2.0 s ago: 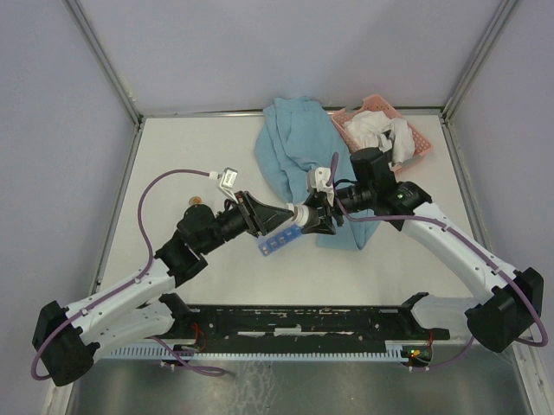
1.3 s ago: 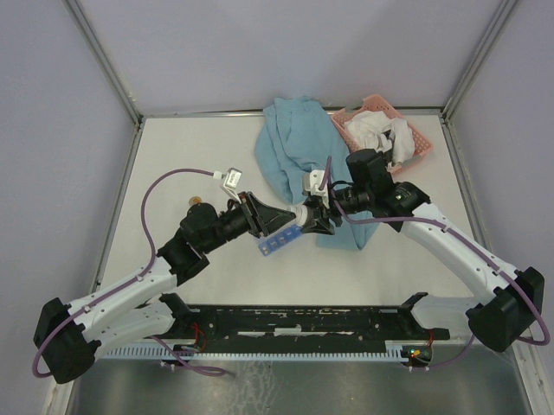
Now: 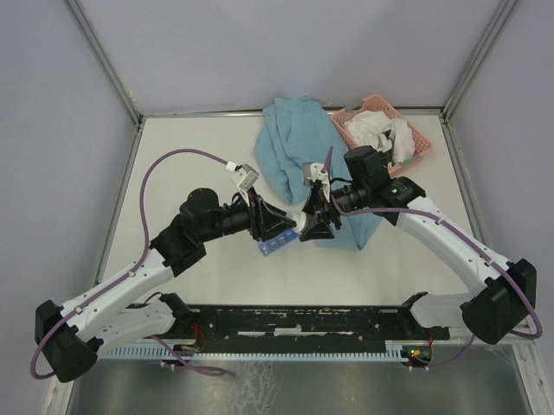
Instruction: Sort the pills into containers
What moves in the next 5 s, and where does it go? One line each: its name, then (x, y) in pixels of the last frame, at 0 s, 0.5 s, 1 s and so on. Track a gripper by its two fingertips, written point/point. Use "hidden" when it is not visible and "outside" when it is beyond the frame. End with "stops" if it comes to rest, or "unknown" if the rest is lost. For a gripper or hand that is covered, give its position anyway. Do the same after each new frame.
robot's left gripper: (289, 216)/(296, 223) (285, 211)/(292, 220) (270, 212)/(284, 227) (256, 203)/(270, 211) (269, 197)/(286, 192) (279, 200)/(295, 195) (283, 202)/(297, 198) (287, 204)/(297, 201) (289, 207)/(299, 205) (290, 207)/(298, 214) (292, 206)/(297, 216)
robot's right gripper: (299, 237)/(297, 220) (295, 235)/(293, 219) (294, 233)/(291, 216) (296, 230)/(293, 212) (297, 227)/(296, 209) (298, 226)/(297, 208) (298, 225)/(298, 207) (298, 225)/(298, 207) (299, 226)/(298, 208) (296, 231)/(294, 215) (296, 233)/(292, 218)

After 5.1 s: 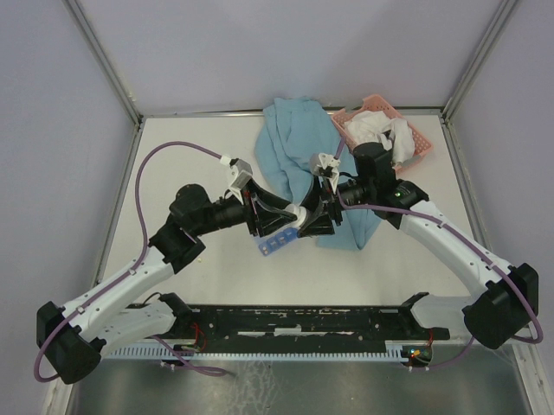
robot's left gripper: (292, 205)/(297, 217) (274, 193)/(289, 206) (283, 203)/(306, 200) (278, 201)/(301, 196) (287, 205)/(303, 202) (291, 206)/(302, 204) (294, 204)/(301, 210) (295, 200)/(304, 226) (271, 194)/(286, 210) (274, 198)/(294, 194) (281, 200)/(301, 195)
robot's right gripper: (296, 233)/(293, 217) (297, 230)/(294, 213) (300, 227)/(299, 208) (300, 226)/(300, 208) (301, 226)/(300, 208) (300, 227)/(300, 209) (298, 229)/(296, 214) (296, 231)/(293, 215) (296, 229)/(294, 213) stops

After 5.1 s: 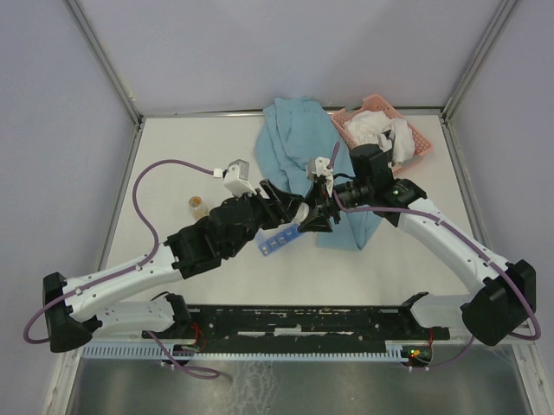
robot's left gripper: (283, 201)/(301, 196) (290, 202)/(305, 198) (293, 204)/(304, 202) (297, 208)/(304, 216) (296, 205)/(306, 227) (264, 193)/(280, 202) (278, 198)/(302, 192) (287, 200)/(305, 196) (292, 202)/(307, 199) (295, 205)/(306, 203) (295, 211)/(302, 221)

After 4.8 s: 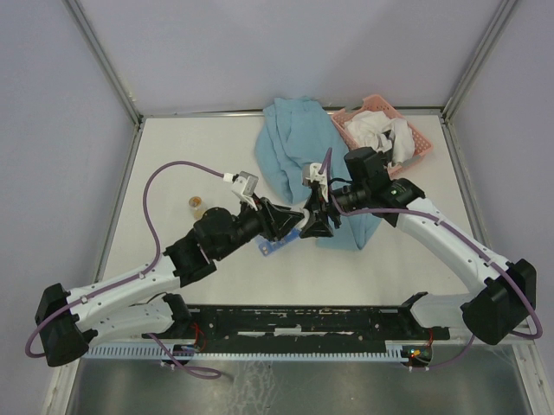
robot's left gripper: (295, 211)/(303, 215) (291, 208)/(304, 229) (269, 202)/(286, 214) (280, 200)/(305, 198) (290, 201)/(302, 200) (290, 206)/(305, 205) (294, 208)/(305, 210) (298, 201)/(307, 215) (260, 199)/(273, 218) (274, 199)/(294, 199) (286, 200)/(304, 199)

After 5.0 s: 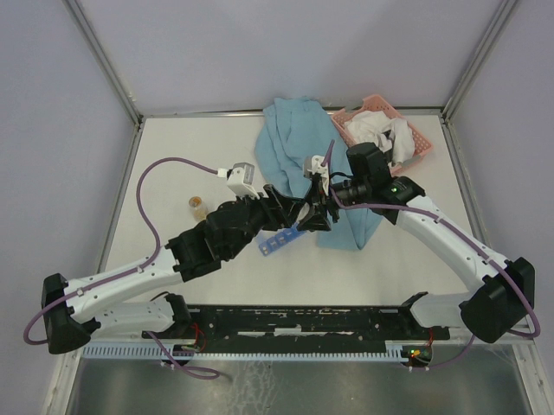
white pill bottle: (301, 211) (301, 211) (300, 217) (299, 214) (299, 214) (299, 214) (299, 214) (298, 214) (297, 215) (294, 216) (245, 220)
robot's left gripper: (284, 200)/(303, 199) (292, 200)/(303, 200) (292, 207)/(301, 212) (289, 199)/(298, 212) (268, 192)/(285, 200) (284, 203)/(303, 209) (290, 204)/(302, 207) (292, 206)/(301, 212) (292, 206)/(301, 212) (286, 204)/(296, 209) (239, 208)/(252, 208)

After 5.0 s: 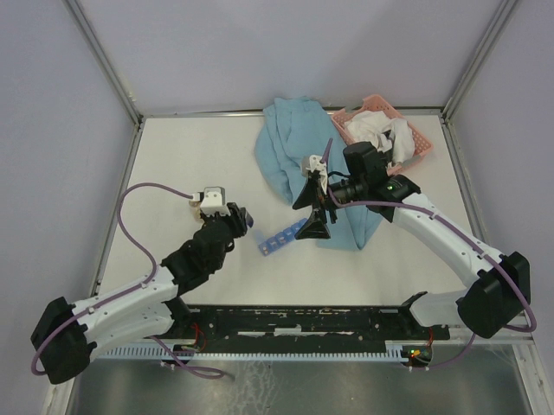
white pill bottle: (243, 220) hidden hidden (222, 199) stops
robot's left gripper: (230, 208)/(243, 207) (209, 200)/(221, 197) (212, 187)/(224, 184) (211, 179)/(238, 174) (215, 164)/(241, 166) (215, 149)/(237, 160) (216, 156)/(233, 171) (217, 157)/(234, 174) (219, 158)/(236, 175) stops
robot's right gripper: (295, 235)/(293, 208) (296, 235)/(294, 208) (296, 236)/(294, 208) (297, 235)/(295, 207) (316, 189)/(334, 166) (338, 157)/(366, 138) (351, 156)/(381, 139) (351, 160)/(381, 143) (352, 159)/(382, 143) (353, 157)/(384, 142) (356, 153)/(388, 139)

